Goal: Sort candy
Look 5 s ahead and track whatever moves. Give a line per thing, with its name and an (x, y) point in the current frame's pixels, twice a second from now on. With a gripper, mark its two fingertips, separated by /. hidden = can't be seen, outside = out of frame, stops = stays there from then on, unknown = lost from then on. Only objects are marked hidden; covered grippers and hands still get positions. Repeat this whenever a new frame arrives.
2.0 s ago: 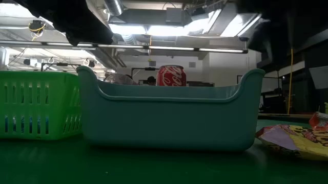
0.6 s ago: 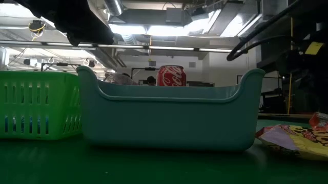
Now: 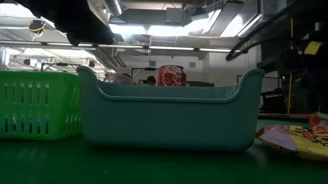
small red candy packet: hidden (291, 72) (236, 34) (198, 47) hidden hidden hidden hidden hidden hidden hidden
orange and white candy packet: (321, 121) (320, 121) (320, 121) (320, 121) (320, 121) (320, 121) (320, 121) (319, 121) (318, 121) (303, 108) (213, 42)
robot's left gripper: (113, 42)/(113, 37) (113, 42)/(113, 37) (113, 42)/(113, 37) (113, 42)/(113, 37) (113, 42)/(113, 37) (113, 42)/(113, 37) (113, 42)/(113, 37) (113, 42)/(113, 37) (113, 42)/(113, 37) (117, 34)/(116, 29) (124, 8)/(122, 0)
robot's right gripper: outside (296, 70)/(290, 73) (224, 22)/(222, 27) (198, 21)/(198, 27) (190, 39)/(189, 50) (271, 80)/(264, 86) outside outside outside outside (223, 40)/(223, 40)

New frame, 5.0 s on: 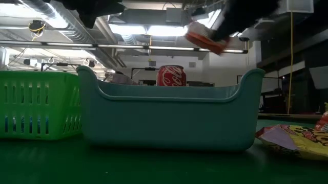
orange and white candy packet: (207, 38) (164, 12) hidden hidden hidden (149, 1) (149, 1) (141, 9) (106, 59) (100, 68) hidden
robot's left gripper: (124, 8)/outside (126, 0)/outside outside outside outside outside outside outside (101, 51)/(101, 51) (95, 64)/(93, 61) (96, 65)/(93, 59)
robot's right gripper: (218, 37)/(218, 37) (166, 9)/(166, 9) outside outside outside outside outside outside (211, 36)/(207, 42) (273, 66)/(266, 75) outside

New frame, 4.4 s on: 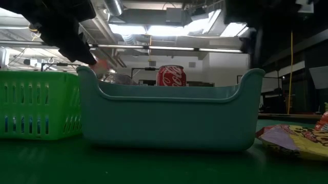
brown Hershey's chocolate bar: hidden hidden hidden hidden hidden (306, 60) (269, 39) (219, 10) hidden hidden hidden
robot's right gripper: (256, 59)/(250, 67) outside outside outside outside outside (264, 7)/(258, 16) outside outside/(245, 12) outside/(327, 46) outside

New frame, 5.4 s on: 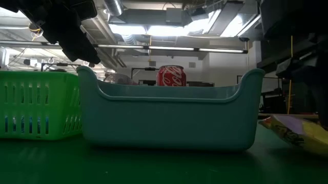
yellow candy bag: (299, 134) (257, 93) (215, 53) (170, 28) (141, 23) (134, 19) (132, 19) (131, 19) hidden hidden hidden
robot's left gripper: (99, 62)/(95, 56) (99, 61)/(96, 55) (115, 30)/(110, 21) (124, 4)/outside (129, 16)/(129, 5) (131, 19)/(132, 11) (132, 16)/(132, 16) (135, 26)/(135, 26) (125, 64)/(125, 64) (113, 75)/(113, 75) (111, 75)/(114, 76)
robot's right gripper: outside outside (292, 48)/(290, 48) (179, 35)/(179, 35) (149, 28)/(150, 28) (142, 21)/(142, 21) (141, 19)/(141, 20) (153, 14)/(157, 18) (218, 32)/(215, 34) (277, 60)/(269, 60) outside

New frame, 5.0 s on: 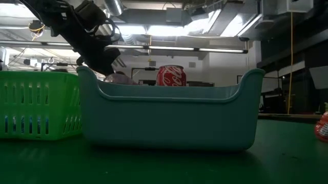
green and blue candy bag: hidden hidden hidden hidden hidden hidden (277, 32) (205, 11) (162, 17) (131, 31) (112, 39)
robot's left gripper: (111, 75)/(114, 76) (112, 76)/(115, 76) (113, 76)/(116, 76) (113, 76)/(116, 76) (113, 76)/(117, 76) (118, 76)/(121, 75) (121, 74)/(123, 72) (124, 69)/(127, 68) (130, 52)/(131, 49) (114, 25)/(114, 21) (100, 30)/(99, 27)
robot's right gripper: outside outside outside outside outside outside (324, 35)/(324, 35) (221, 11)/(221, 11) (160, 12)/(160, 12) (134, 33)/(134, 33) (116, 51)/(116, 51)

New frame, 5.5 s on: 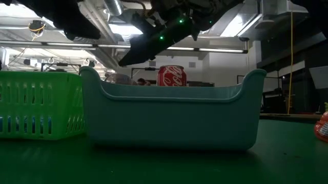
red-orange candy packet: hidden hidden hidden hidden hidden hidden hidden hidden hidden (167, 23) (117, 19)
robot's left gripper: (100, 36)/(99, 33) (101, 40)/(101, 37) (103, 46)/(102, 44) stops
robot's right gripper: (120, 59)/(122, 58) (140, 43)/(141, 44) (239, 41)/(232, 47) outside outside outside outside outside outside (167, 24)/(167, 24) (118, 29)/(118, 30)

